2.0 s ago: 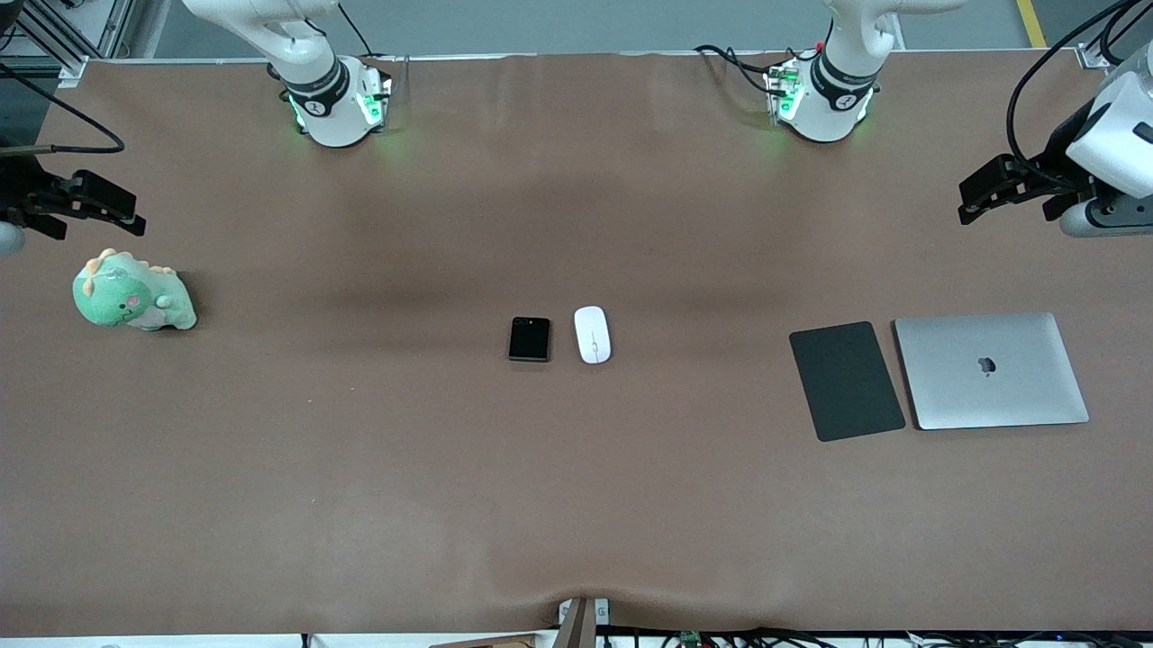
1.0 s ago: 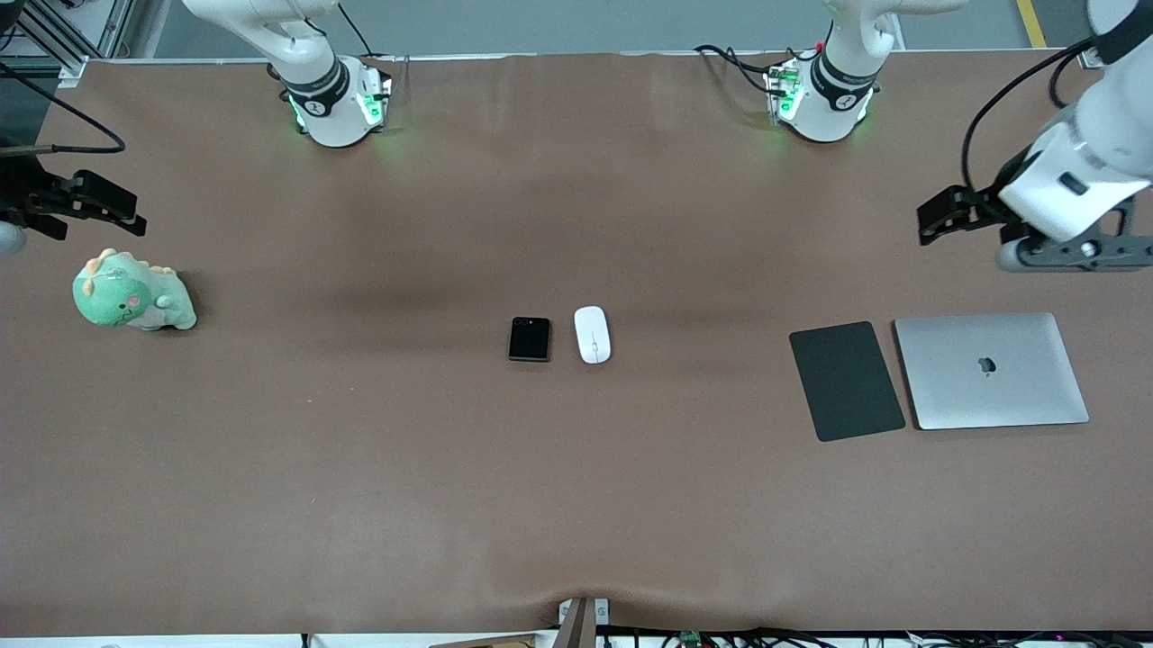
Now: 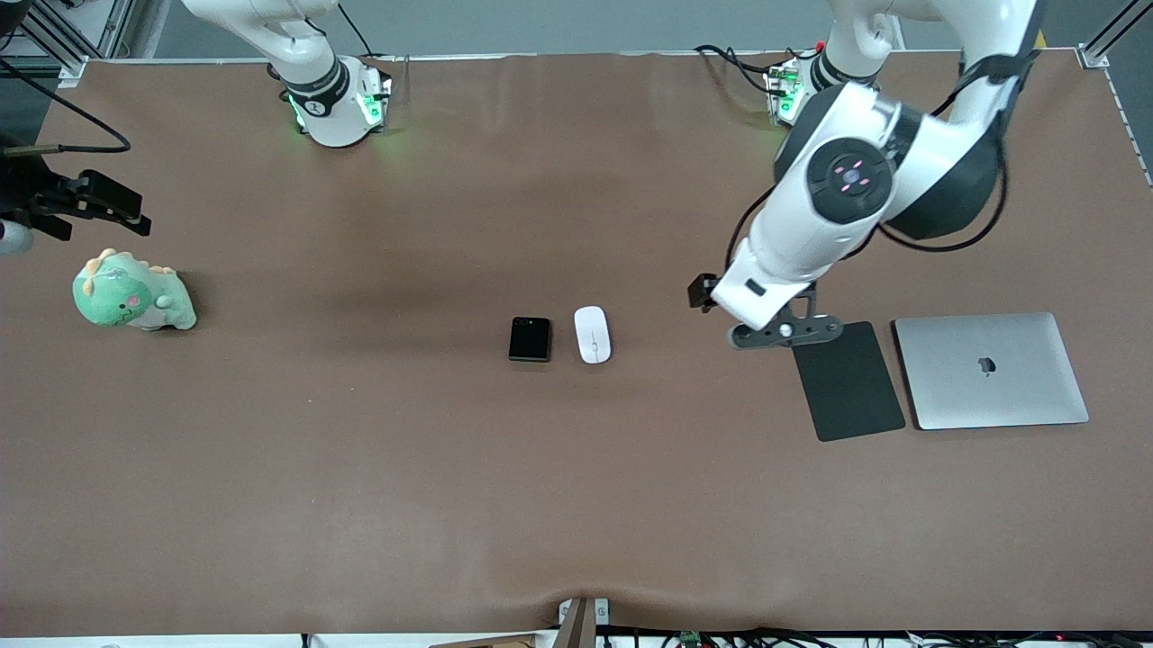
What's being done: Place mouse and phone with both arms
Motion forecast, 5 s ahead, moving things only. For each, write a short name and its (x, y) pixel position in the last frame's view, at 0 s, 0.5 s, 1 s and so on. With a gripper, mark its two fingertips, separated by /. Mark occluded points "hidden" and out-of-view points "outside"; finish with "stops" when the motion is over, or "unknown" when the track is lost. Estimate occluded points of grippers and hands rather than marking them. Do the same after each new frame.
robot's left gripper: (704, 307)/(765, 301) (637, 324)/(692, 318) (591, 334)/(642, 329) (576, 339)/(624, 332) (572, 340)/(618, 333) (571, 343)/(616, 336) (571, 340)/(611, 333) (576, 341)/(605, 336) (577, 350)/(607, 345) (614, 375)/(647, 369) (685, 390)/(720, 385)
robot's right gripper: (74, 233)/(146, 229) (74, 233)/(147, 229) (74, 234)/(147, 229) (74, 234)/(147, 229) (74, 234)/(147, 229) (82, 237)/(154, 231) (109, 264)/(182, 255) (112, 300)/(187, 289) (165, 333)/(235, 319) (232, 350)/(297, 340) (277, 370)/(338, 355)

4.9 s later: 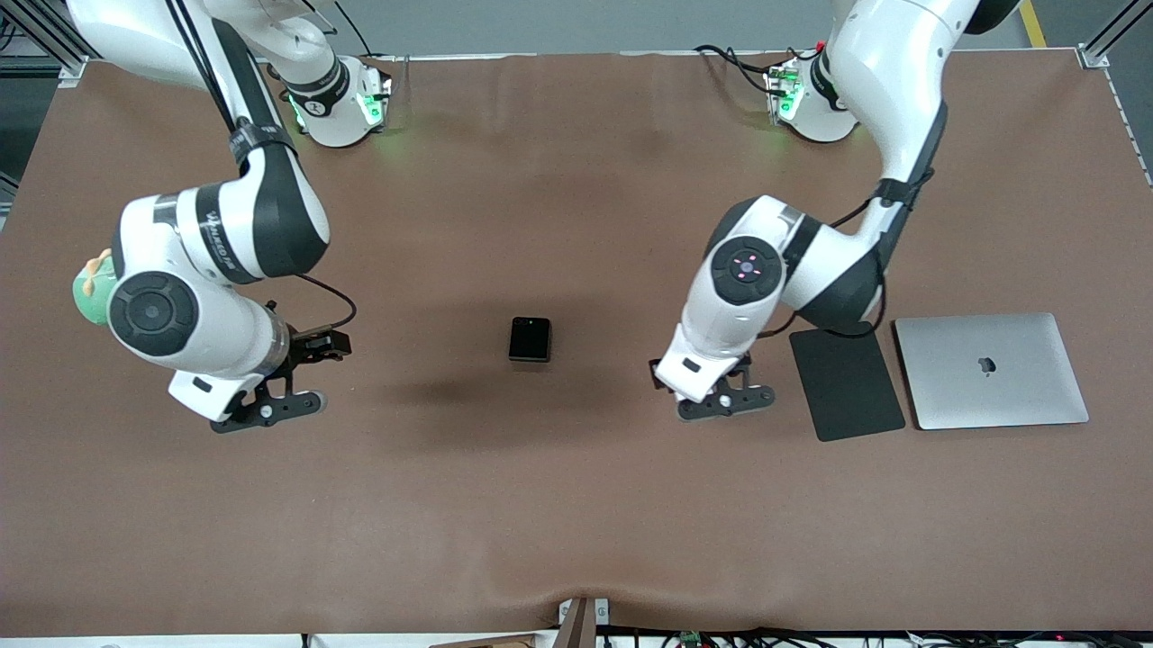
white computer mouse: hidden (791, 383) (833, 386) (846, 387) stops
small black phone: (530, 338) (530, 338) (530, 338) (530, 338) (530, 338) (530, 338) (530, 338) (530, 338) (492, 340) (437, 343) (381, 345)
robot's left gripper: (671, 388)/(706, 382) (753, 395)/(788, 392) (825, 393)/(859, 388) (834, 395)/(864, 389) (829, 395)/(858, 389) (829, 395)/(858, 389) (834, 395)/(863, 389) (833, 394)/(862, 389) (827, 400)/(872, 392) (853, 401)/(907, 394) (901, 379)/(965, 372)
robot's right gripper: (276, 368)/(337, 354) (309, 376)/(368, 363) (403, 377)/(457, 374) (453, 372)/(502, 375) (481, 359)/(528, 366) (495, 350)/(541, 358) (503, 342)/(548, 351) (510, 338)/(550, 346) (498, 341)/(535, 349) (434, 346)/(472, 354) (362, 348)/(400, 351)

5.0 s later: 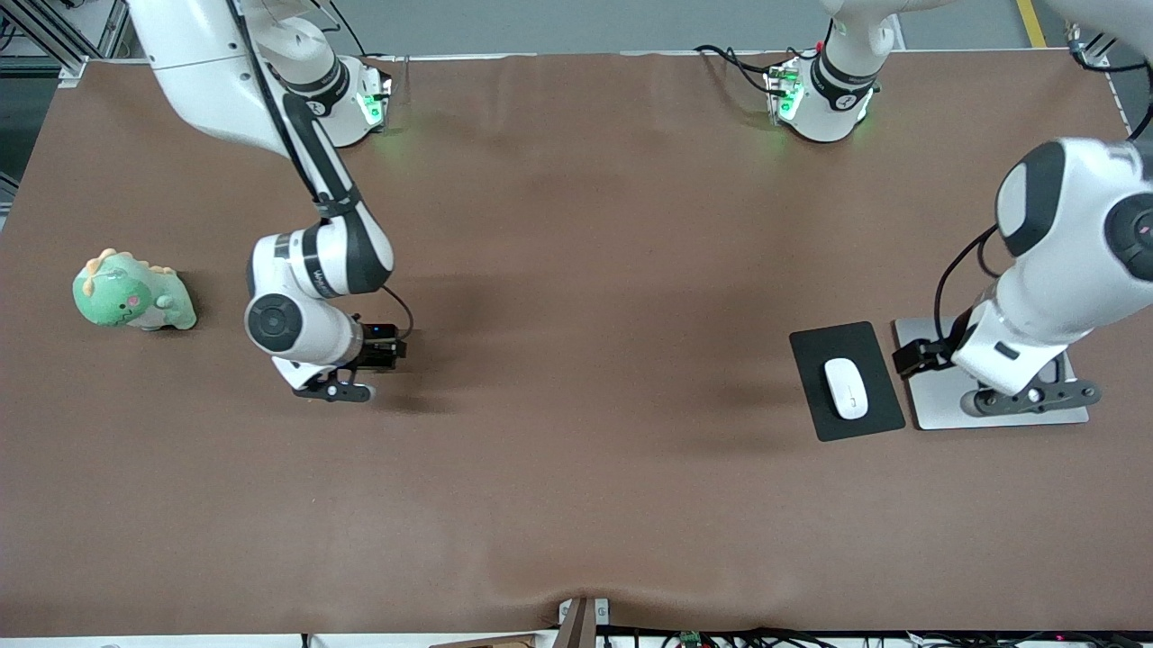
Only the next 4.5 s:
small black phone: (377, 346) (325, 335) (283, 325) (277, 321) stops
robot's left gripper: (905, 374)/(970, 367) (935, 318)/(1009, 310) (942, 255)/(1018, 249) (945, 229)/(1020, 222) (939, 223)/(1014, 217) stops
robot's right gripper: (356, 348)/(395, 351) (310, 338)/(348, 339) (258, 328)/(295, 327) (254, 322)/(290, 321) (247, 320)/(290, 319) (186, 351)/(237, 349) (122, 354)/(182, 350) (50, 316)/(120, 313) (33, 244)/(102, 249) (58, 216)/(130, 219)

